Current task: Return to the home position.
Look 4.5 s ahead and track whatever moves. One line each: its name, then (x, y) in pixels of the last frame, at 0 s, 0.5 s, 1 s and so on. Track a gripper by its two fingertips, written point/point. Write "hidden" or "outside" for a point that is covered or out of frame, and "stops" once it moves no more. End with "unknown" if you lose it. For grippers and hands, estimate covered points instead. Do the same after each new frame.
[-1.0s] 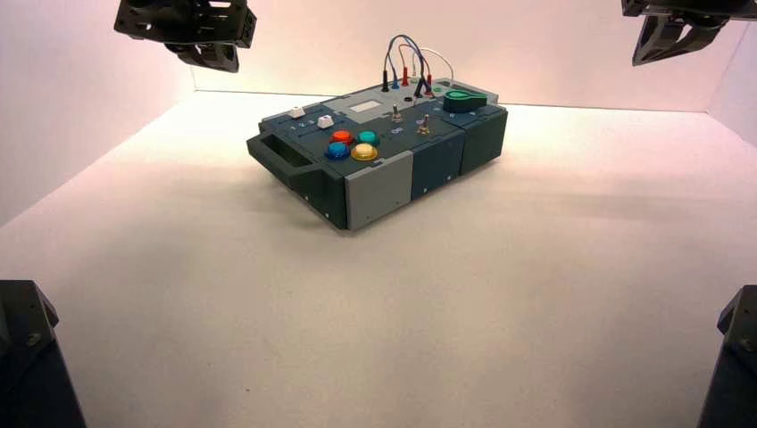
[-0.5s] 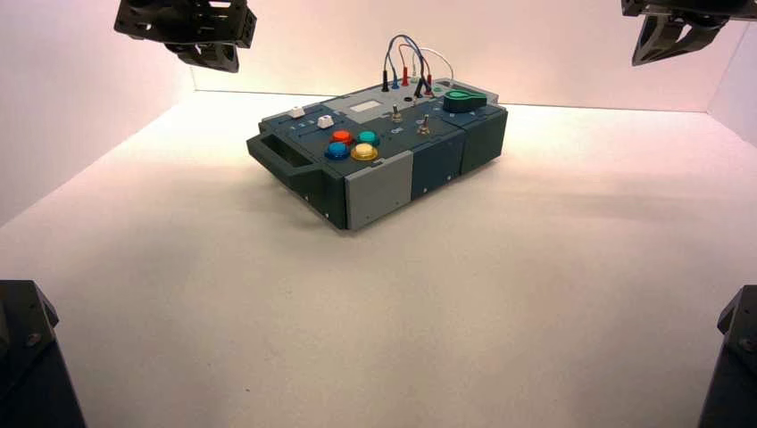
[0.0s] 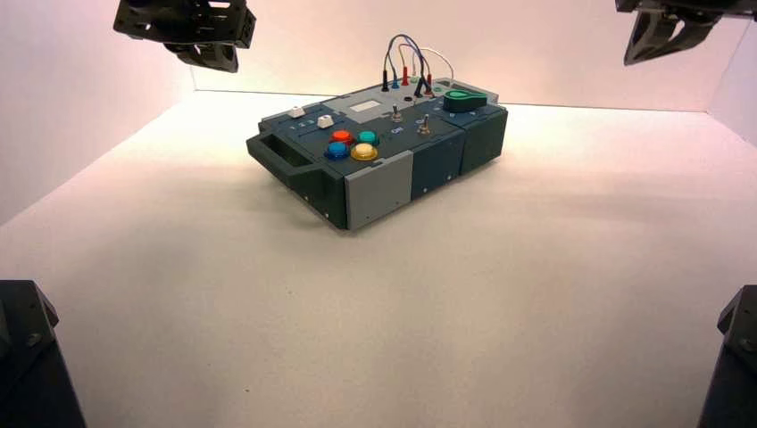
robot's left gripper: (232, 64)/(232, 64) (202, 31)/(202, 31) (139, 6)/(139, 6) outside outside outside outside outside outside outside
robot's right gripper: (636, 56)/(637, 56) (652, 10)/(652, 10) outside outside outside outside outside outside stops

